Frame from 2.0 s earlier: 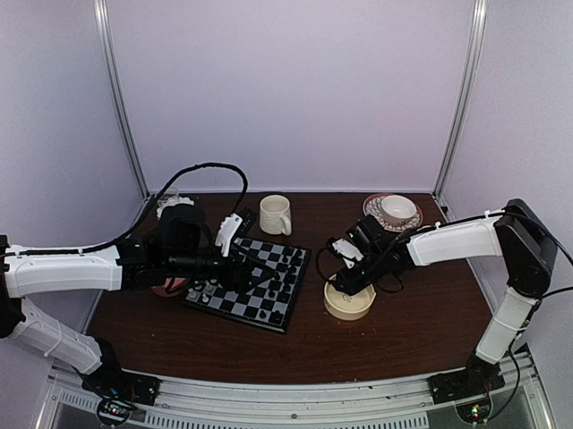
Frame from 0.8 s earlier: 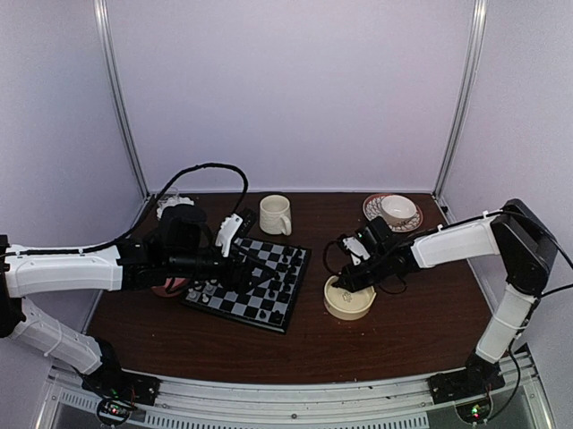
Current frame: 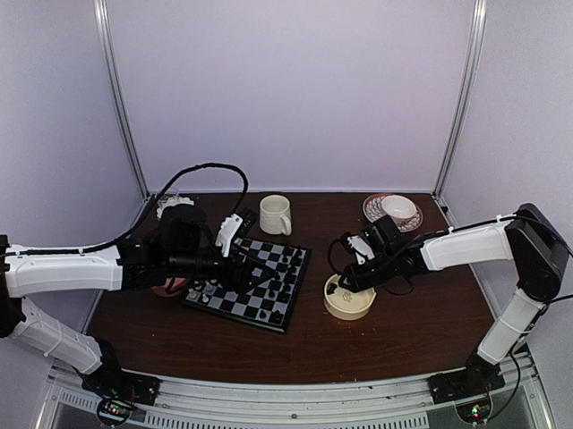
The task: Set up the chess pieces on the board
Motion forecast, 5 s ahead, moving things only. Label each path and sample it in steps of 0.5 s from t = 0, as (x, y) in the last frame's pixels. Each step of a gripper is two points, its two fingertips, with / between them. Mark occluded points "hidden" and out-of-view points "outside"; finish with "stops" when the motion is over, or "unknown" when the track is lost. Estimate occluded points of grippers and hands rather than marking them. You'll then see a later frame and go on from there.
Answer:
robot's left gripper: (258, 260)/(274, 274) (258, 260)/(273, 273) (257, 260)/(273, 273) (257, 260)/(273, 273) (257, 259)/(272, 273) (256, 259)/(272, 272) (256, 258)/(271, 272) (255, 258)/(271, 272) (265, 266)/(277, 274) (277, 279)/(287, 284) (290, 290)/(299, 294)
robot's right gripper: (340, 284)/(348, 281) (340, 284)/(354, 284) (339, 279)/(353, 280) (333, 289)/(347, 290) (330, 286)/(343, 288) (330, 285)/(343, 286) (344, 284)/(349, 284) (339, 267)/(343, 265) (317, 279)/(320, 275) (304, 292)/(306, 287) (299, 302)/(301, 296)

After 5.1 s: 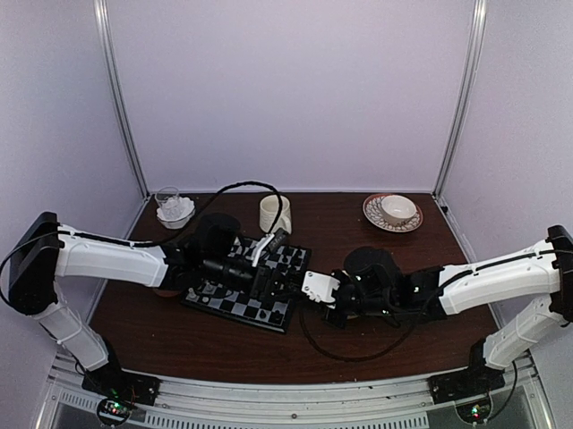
black chess piece: hidden hidden hidden (346, 341) (359, 358) (363, 363) (363, 363) (363, 363) hidden hidden hidden
robot's left gripper: (293, 291)/(301, 295) (299, 295)/(304, 298) (300, 295)/(304, 297) (301, 295)/(303, 296) (293, 284)/(297, 286) (282, 273)/(287, 278) (278, 272)/(284, 279) stops
robot's right gripper: (298, 303)/(300, 297) (299, 303)/(301, 297) (298, 303)/(301, 295) (297, 304)/(301, 291) (323, 281)/(335, 264) (403, 277)/(418, 272) (384, 329)/(398, 317) (356, 340)/(379, 328) (343, 340)/(373, 345) (370, 358)/(396, 368) (359, 354)/(382, 367)

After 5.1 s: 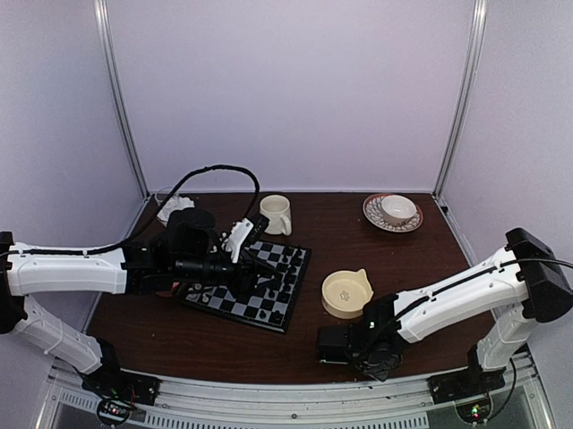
robot's left gripper: (274, 271)/(282, 278) (274, 270)/(281, 277) (273, 270)/(281, 277) (270, 266)/(278, 273) (264, 262)/(272, 269) (261, 263)/(268, 269) (277, 280)/(284, 285) (286, 287)/(292, 290) (290, 288)/(291, 289) (282, 289)/(283, 290) (283, 289)/(284, 291)
robot's right gripper: (356, 353)/(378, 366) (354, 359)/(365, 365) (355, 343)/(361, 345) (343, 300)/(350, 299) (344, 282)/(349, 279) (306, 289)/(311, 283) (295, 300)/(299, 294) (291, 299)/(294, 293) (287, 296)/(291, 290) (289, 292)/(309, 264) (354, 230)/(382, 218)

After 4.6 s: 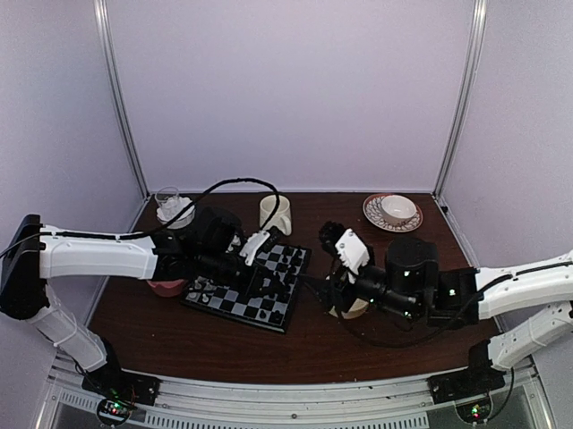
black chess piece: (286, 288) hidden hidden hidden hidden hidden hidden hidden (282, 305) stops
robot's left gripper: (282, 289)/(283, 289) (282, 290)/(284, 291) (282, 294)/(283, 295) (286, 296)/(287, 297) (284, 298)/(285, 300) (284, 299)/(286, 301) (282, 301)/(284, 303) (282, 299)/(286, 303) (278, 293)/(287, 302) (238, 254)/(269, 278) (162, 227)/(198, 238)
robot's right gripper: (298, 277)/(322, 248) (352, 237)/(379, 225) (351, 246)/(378, 233) (353, 245)/(380, 233) (353, 246)/(380, 233) (352, 247)/(379, 233) (352, 247)/(379, 233) (352, 247)/(379, 233) (351, 248)/(378, 233) (358, 240)/(391, 225) (408, 220)/(441, 219)

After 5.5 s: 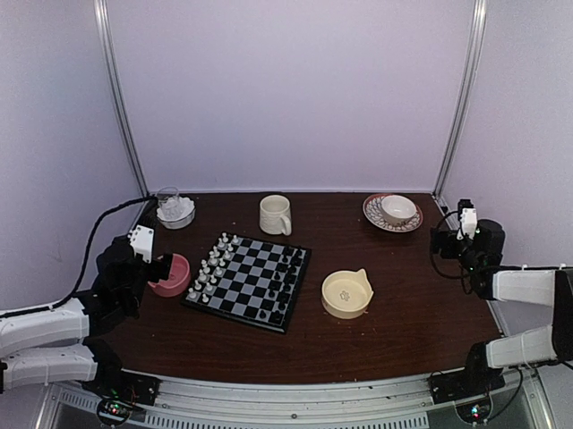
robot's left gripper: (130, 235)/(166, 245) (129, 247)/(161, 254) (133, 247)/(161, 252) (135, 251)/(163, 255) (138, 245)/(166, 249) stops
robot's right gripper: (431, 229)/(458, 230) (420, 239)/(448, 236) stops

